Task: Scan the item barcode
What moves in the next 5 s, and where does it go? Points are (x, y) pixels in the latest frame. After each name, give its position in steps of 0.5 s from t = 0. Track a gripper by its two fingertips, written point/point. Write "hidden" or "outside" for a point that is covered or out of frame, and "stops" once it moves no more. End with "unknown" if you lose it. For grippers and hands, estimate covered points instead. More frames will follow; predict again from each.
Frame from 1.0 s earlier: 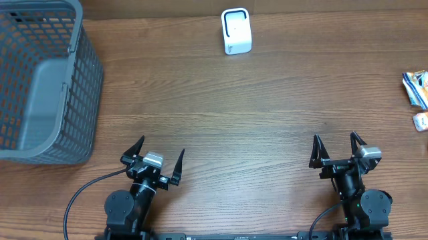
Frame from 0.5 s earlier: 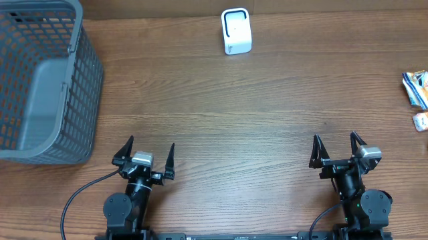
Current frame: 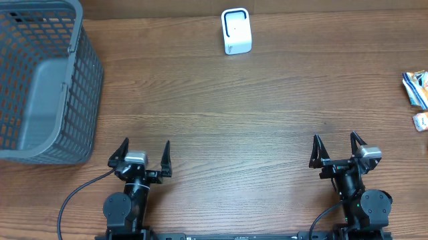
robot's left gripper: (127, 139)/(163, 141) (118, 143)/(152, 138) stops

